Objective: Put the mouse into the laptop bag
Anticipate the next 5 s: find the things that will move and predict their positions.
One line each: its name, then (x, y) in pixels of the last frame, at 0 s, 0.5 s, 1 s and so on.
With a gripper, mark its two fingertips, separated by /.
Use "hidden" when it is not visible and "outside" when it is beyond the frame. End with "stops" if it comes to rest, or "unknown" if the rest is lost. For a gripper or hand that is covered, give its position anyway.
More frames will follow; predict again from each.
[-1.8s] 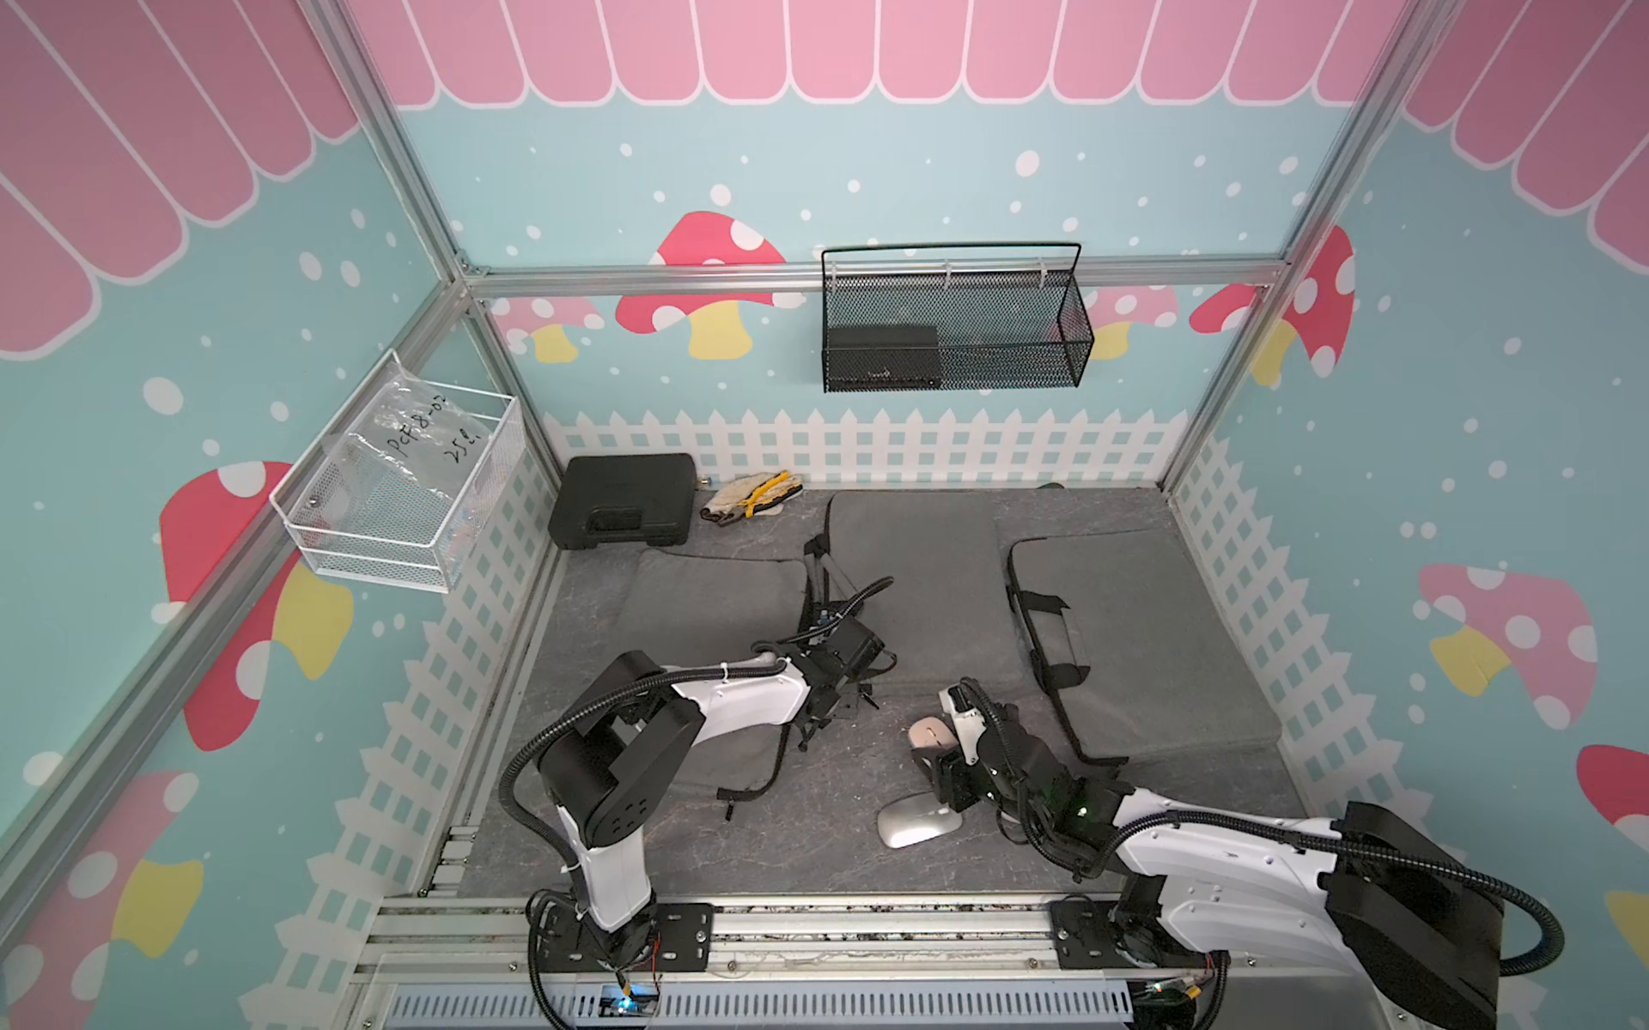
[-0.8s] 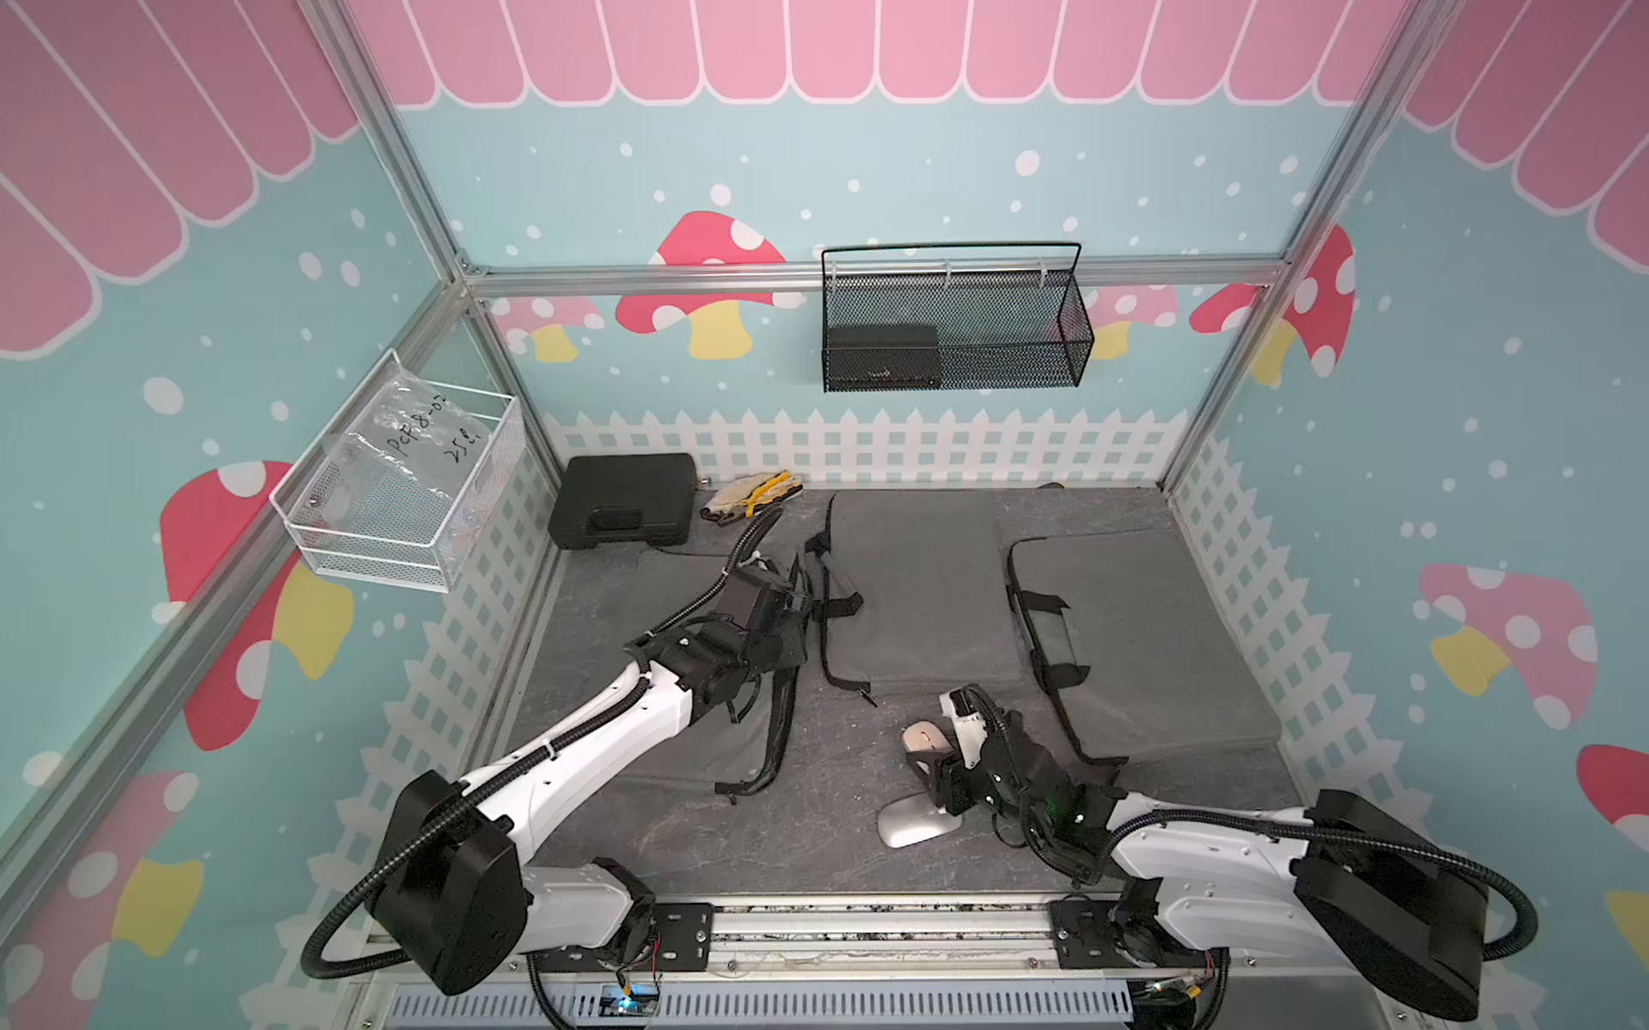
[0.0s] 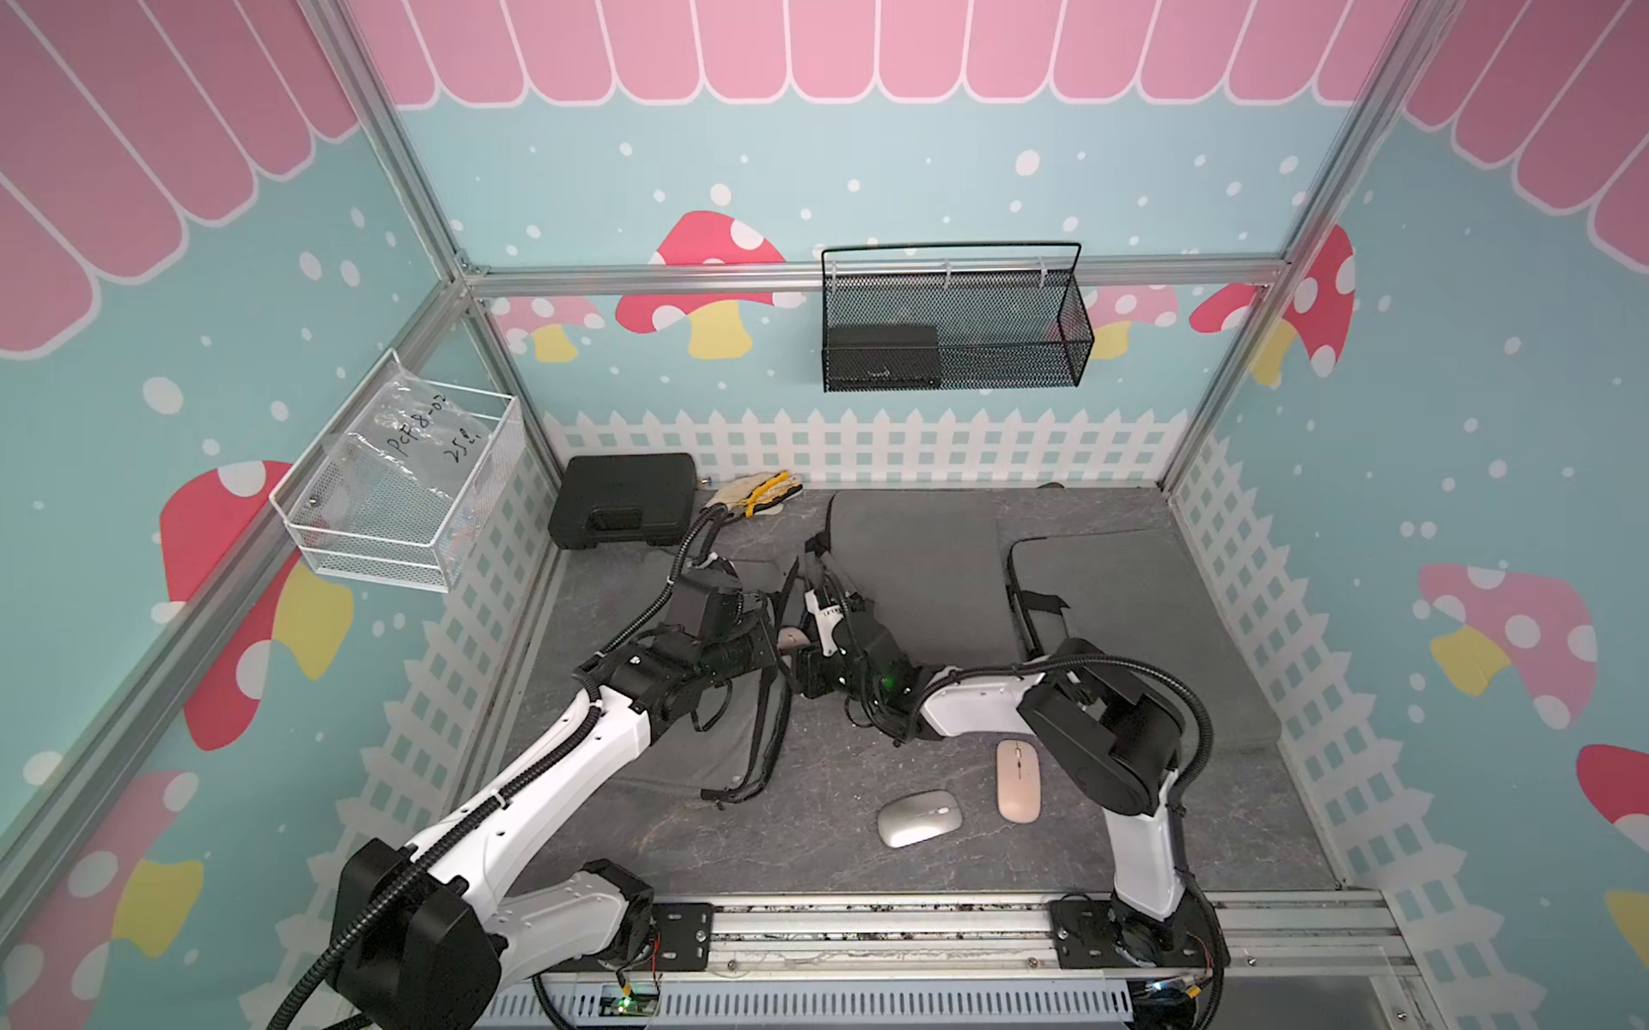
robot's left gripper: (770, 632)/(770, 632) (774, 634)/(774, 634) (773, 636)/(773, 636) (760, 650)/(760, 650) (751, 683)/(770, 672) (641, 715)/(694, 672) (622, 736)/(680, 696) (630, 802)/(672, 743) (623, 808)/(663, 745) stops
robot's right gripper: (776, 652)/(804, 645) (766, 613)/(794, 614) (766, 586)/(793, 595) (775, 601)/(814, 611) (839, 605)/(880, 606) (800, 707)/(845, 689) (722, 737)/(757, 719) (731, 709)/(752, 699) (751, 712)/(788, 692) (721, 813)/(751, 792) (690, 807)/(718, 789)

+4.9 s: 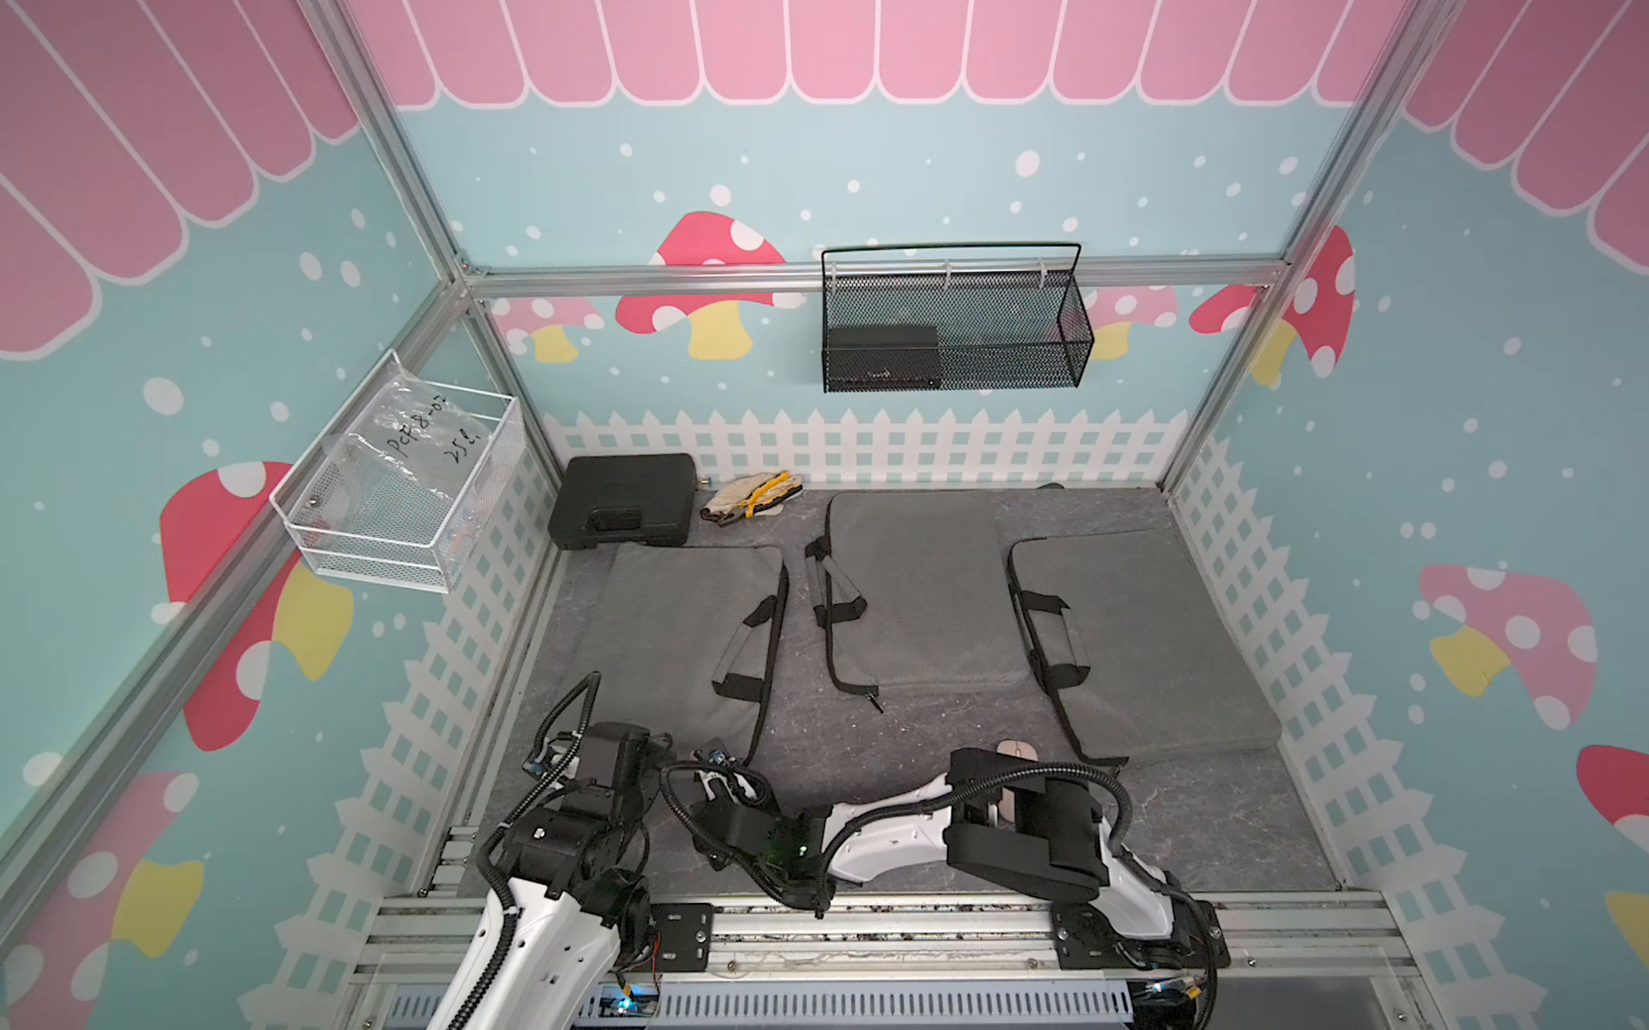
robot's left gripper: (616, 816)/(653, 751) (621, 813)/(656, 748) (635, 822)/(667, 757) (664, 790)/(677, 754) (665, 779)/(666, 777) (670, 783)/(672, 777) (670, 818)/(684, 765) (679, 801)/(681, 792) (687, 797)/(688, 792) (677, 801)/(678, 797) (665, 798)/(666, 794)
robot's right gripper: (693, 808)/(722, 790) (688, 792)/(708, 782) (705, 786)/(706, 786) (702, 807)/(702, 806) (741, 808)/(742, 808) (759, 785)/(760, 784) (703, 797)/(703, 797) (695, 825)/(695, 825) (723, 796)/(724, 796) (756, 735)/(756, 735) (784, 679)/(784, 678)

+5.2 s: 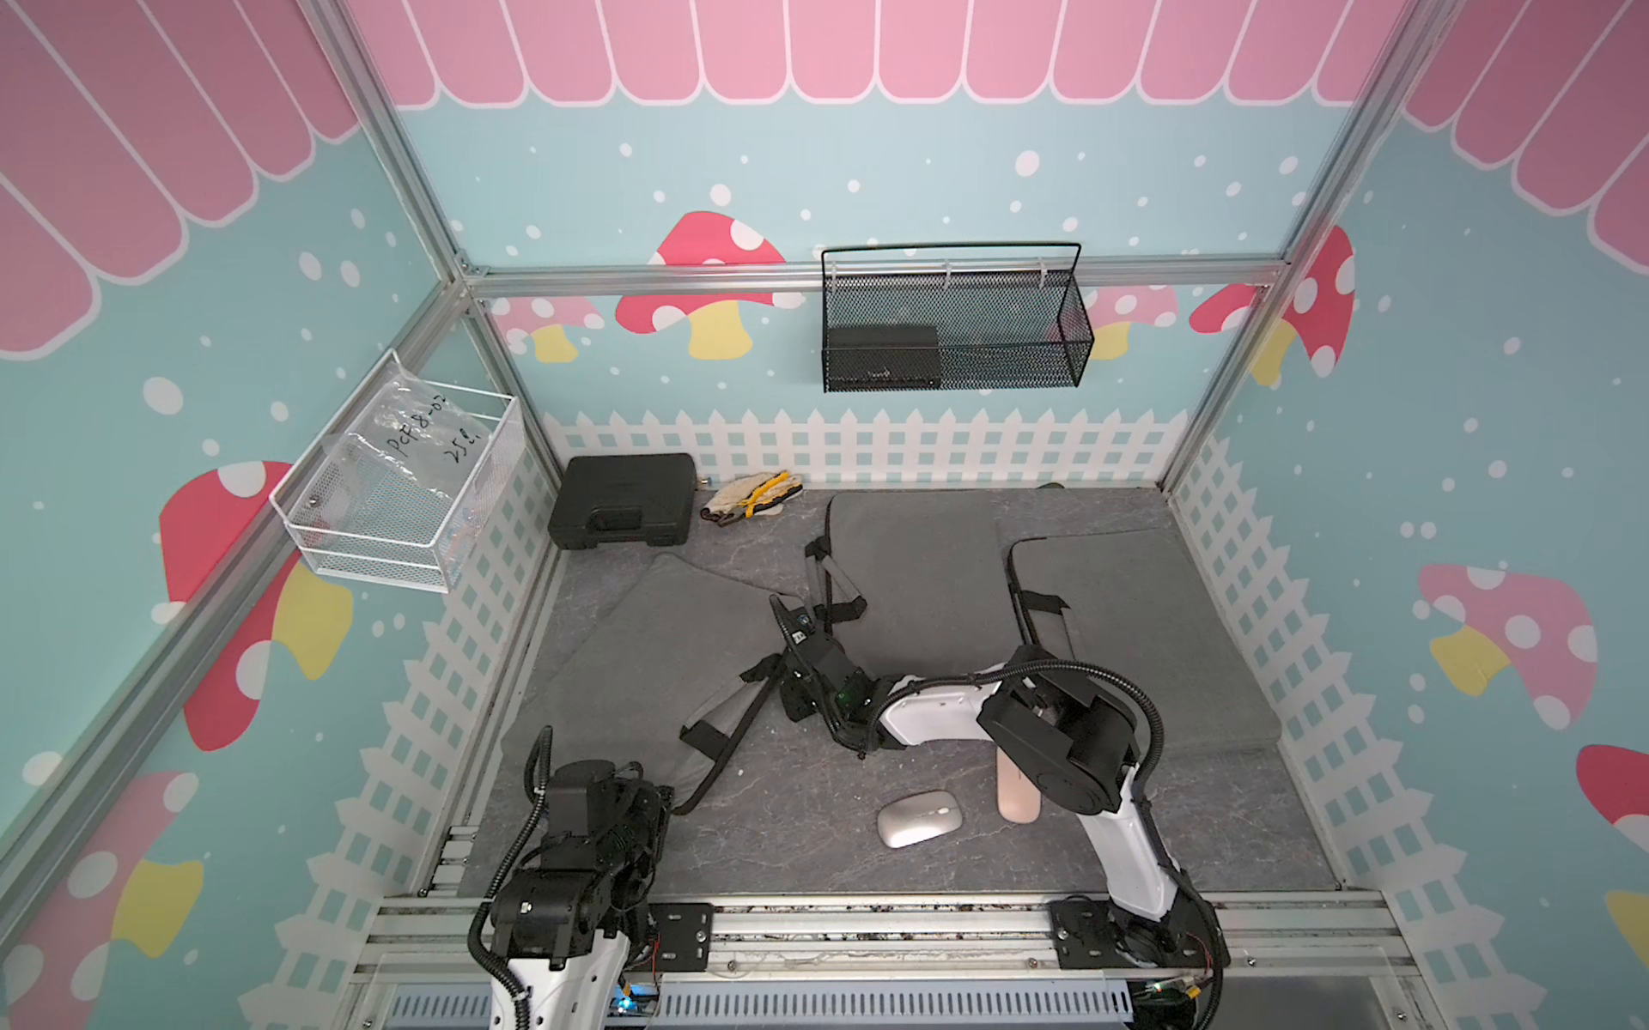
grey laptop bag: (660, 672) (685, 673) (711, 675) (737, 682) (734, 682) (701, 672) (680, 667) stops
robot's left gripper: (665, 800)/(665, 795) (656, 797)/(657, 793) (653, 802)/(654, 797) (639, 779)/(640, 774) (617, 762)/(635, 712) (610, 776)/(630, 718) (689, 796)/(709, 748) (715, 771)/(718, 764) (717, 768)/(718, 768) (715, 771)/(715, 770) (697, 801)/(711, 760)
robot's right gripper: (792, 668)/(793, 667) (815, 619)/(815, 618) (862, 675)/(863, 675) (854, 733)/(855, 733) (800, 761)/(800, 761) (735, 772)/(735, 772) (709, 786)/(709, 785) (738, 800)/(738, 799) (759, 798)/(760, 798) (787, 793)/(787, 793) (722, 788)/(723, 788)

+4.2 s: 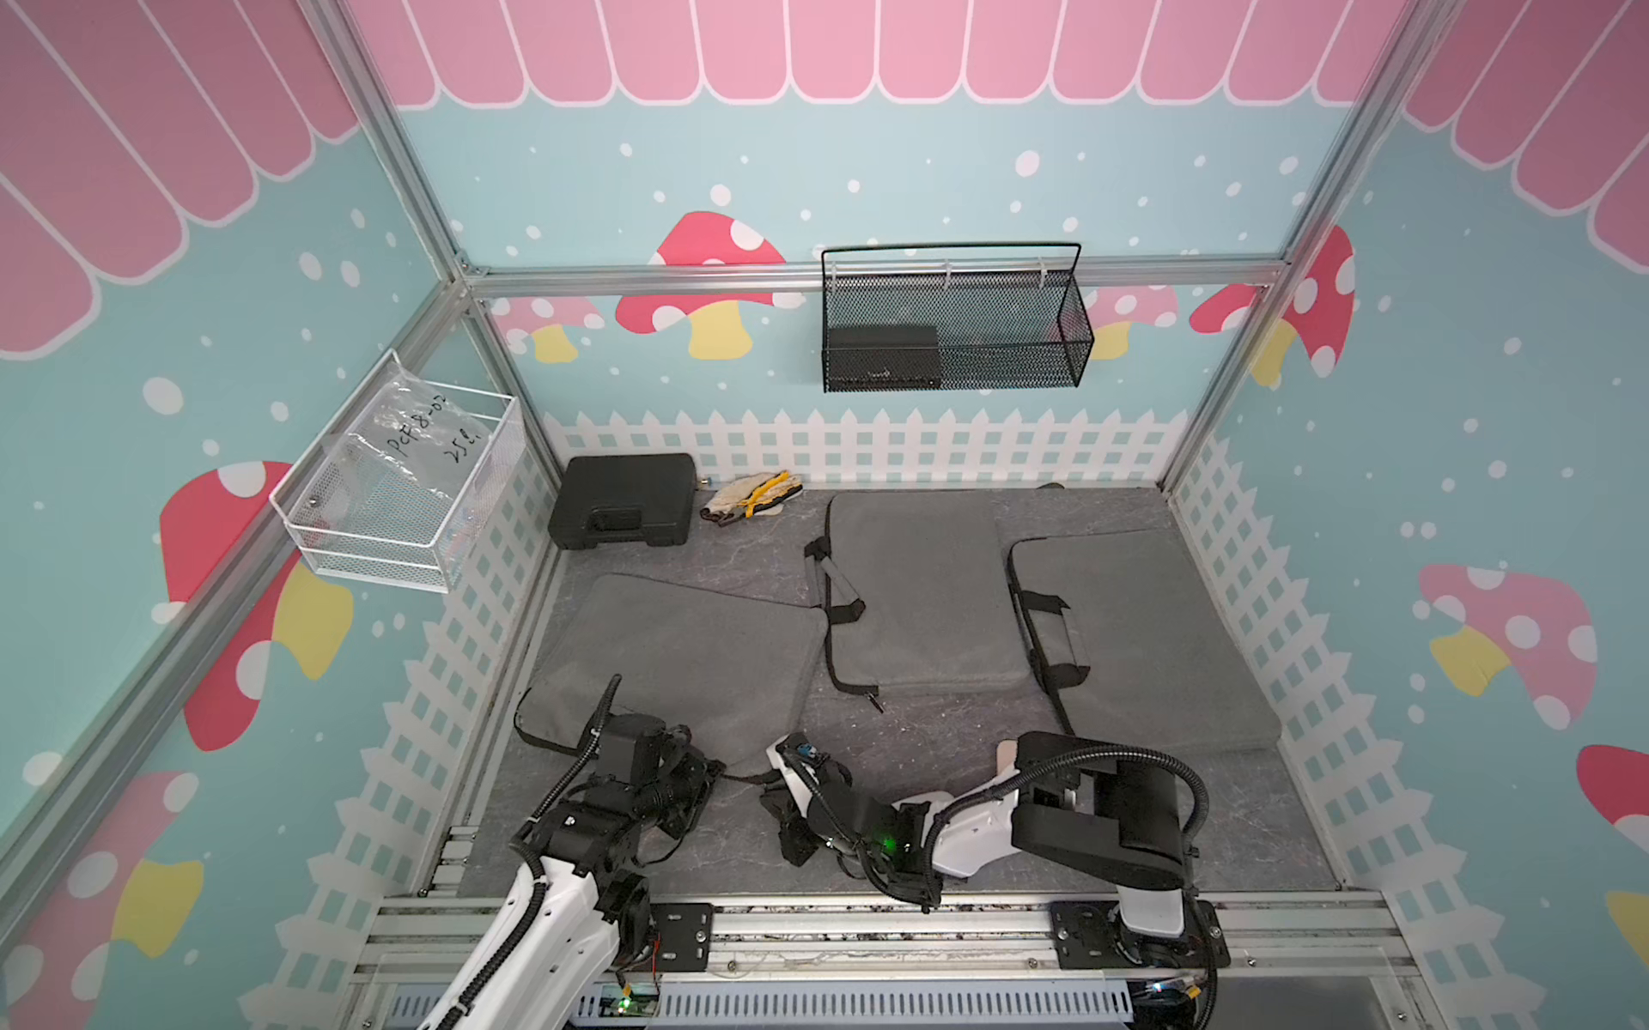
robot's left gripper: (719, 769)/(719, 769) (710, 780)/(716, 766) (695, 798)/(706, 764) (700, 782)/(700, 781) (695, 787)/(695, 785) (657, 822)/(674, 778) (646, 822)/(668, 776) (646, 810)/(670, 765) (639, 807)/(667, 763) (596, 787)/(632, 734) (592, 765)/(627, 711)
robot's right gripper: (767, 796)/(767, 796) (781, 793)/(781, 793) (709, 795)/(709, 795) (736, 798)/(736, 797) (740, 783)/(755, 771) (770, 720)/(814, 694) (765, 652)/(811, 631) (780, 652)/(790, 647) (786, 772)/(792, 768) (768, 816)/(794, 793) (771, 681)/(813, 661)

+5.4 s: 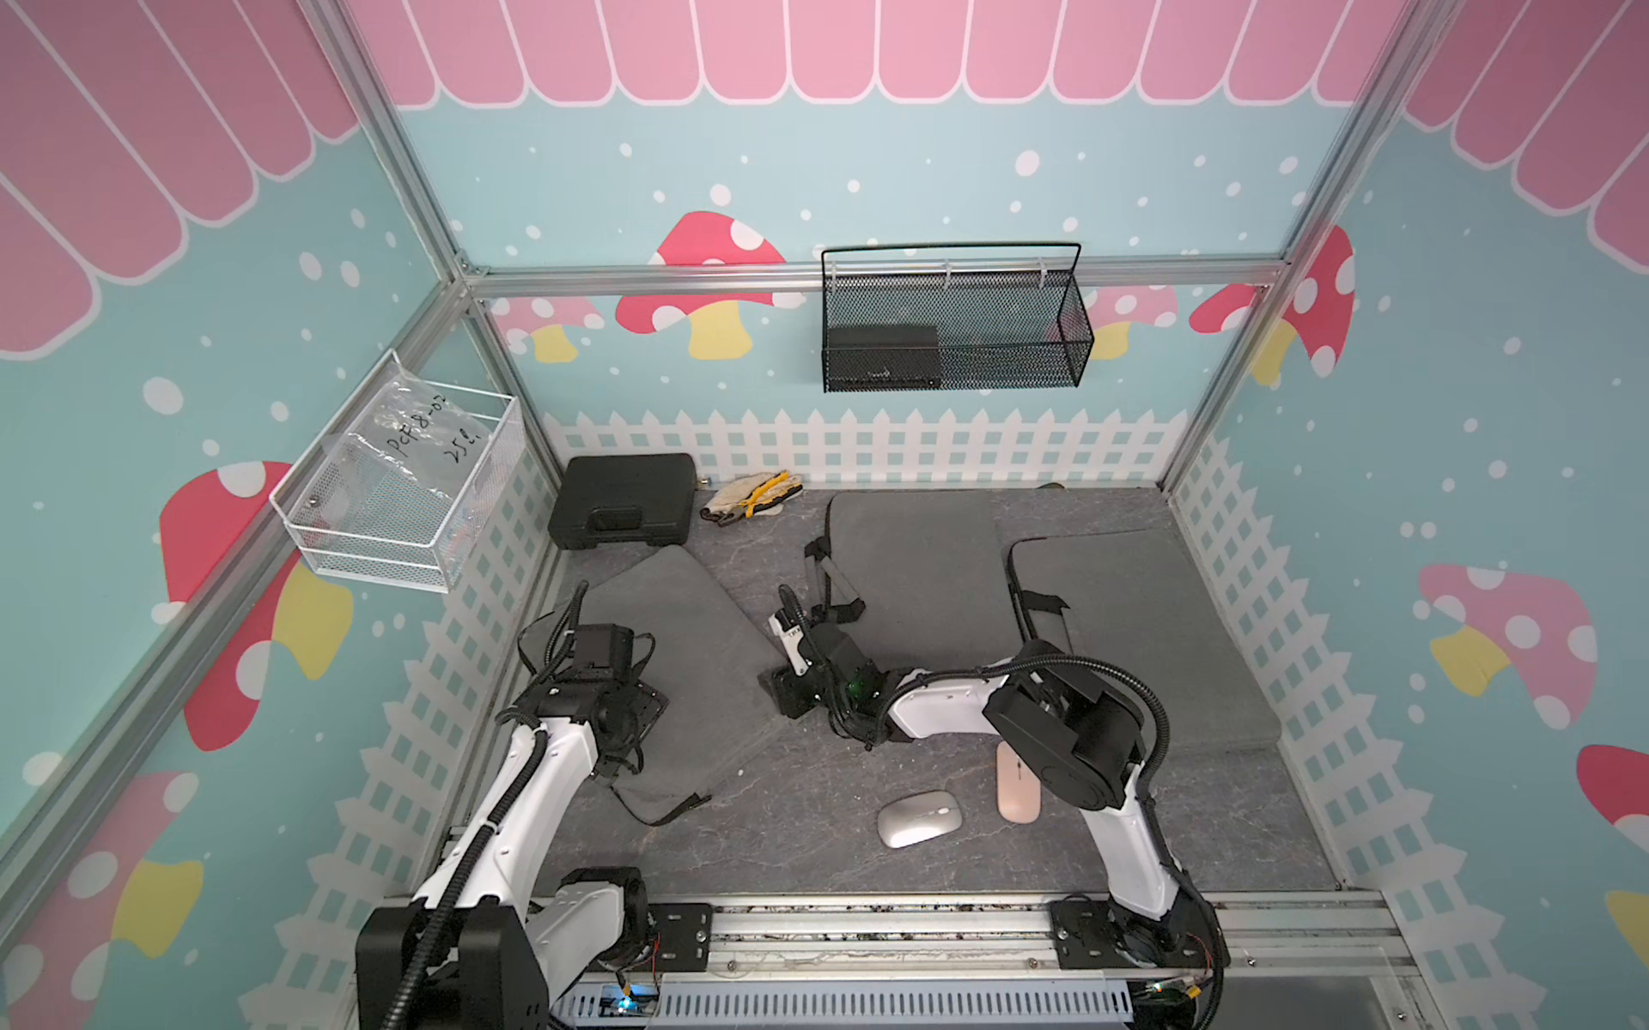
grey laptop bag: (667, 672) (660, 684) (649, 700) (652, 700) (644, 693) (636, 664) stops
robot's left gripper: (611, 758)/(646, 708) (614, 753)/(652, 708) (588, 732)/(629, 686) (597, 729)/(637, 683) (622, 718)/(661, 681) (618, 686)/(655, 650) (633, 658)/(674, 621) (659, 628)/(695, 584) (781, 641)/(825, 620) (804, 635)/(844, 619) (808, 641)/(848, 625)
robot's right gripper: (762, 678)/(786, 665) (786, 724)/(787, 723) (746, 796)/(773, 773) (749, 761)/(784, 738) (722, 740)/(742, 729) (714, 702)/(730, 697) (742, 731)/(779, 707) (869, 742)/(909, 713) (909, 744)/(960, 725) (875, 729)/(918, 713) (862, 710)/(887, 701)

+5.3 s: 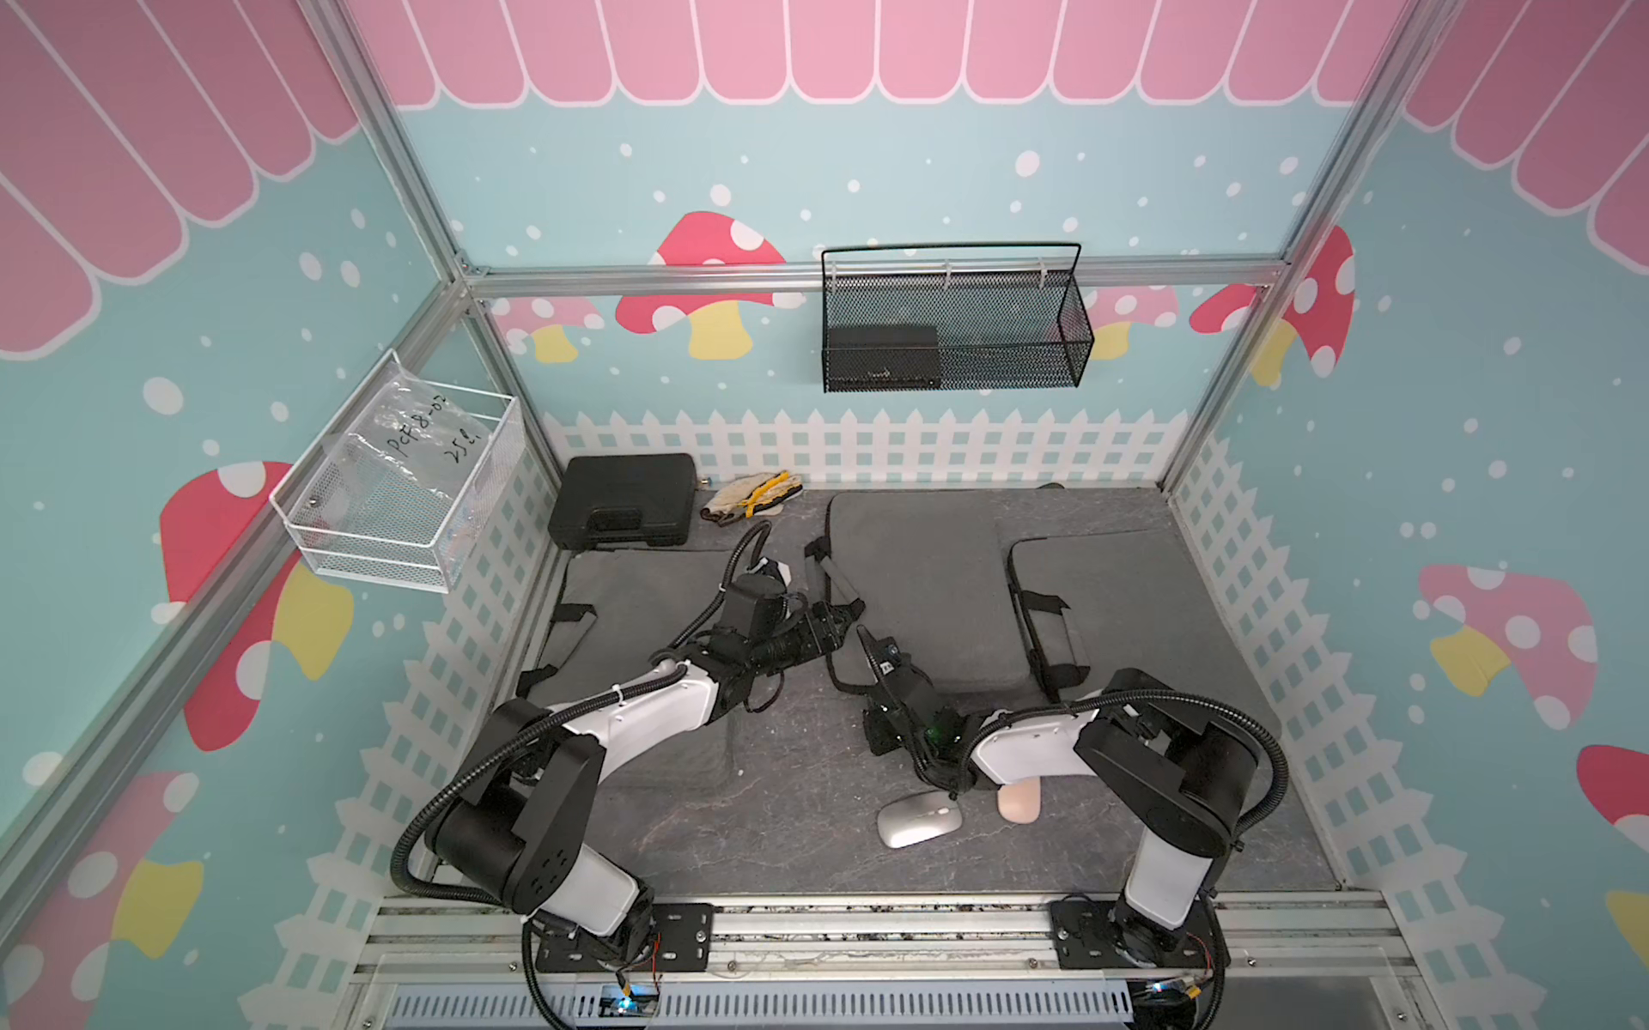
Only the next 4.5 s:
grey laptop bag: (920, 590) (922, 603) (922, 607) (923, 613) (930, 621) (925, 632) (927, 611) stops
robot's left gripper: (811, 635)/(850, 620) (811, 655)/(846, 634) (824, 666)/(849, 647) (848, 665)/(855, 658) (851, 665)/(853, 663) (842, 675)/(844, 674) (790, 663)/(829, 642) (788, 651)/(819, 629) (830, 621)/(855, 600) (850, 612)/(851, 612)
robot's right gripper: (871, 705)/(875, 703) (891, 722)/(891, 722) (900, 732)/(900, 732) (882, 741)/(883, 741) (843, 737)/(844, 737) (852, 746)/(853, 746) (918, 720)/(918, 720) (953, 719)/(953, 719) (948, 730)/(948, 730) (918, 734)/(918, 734)

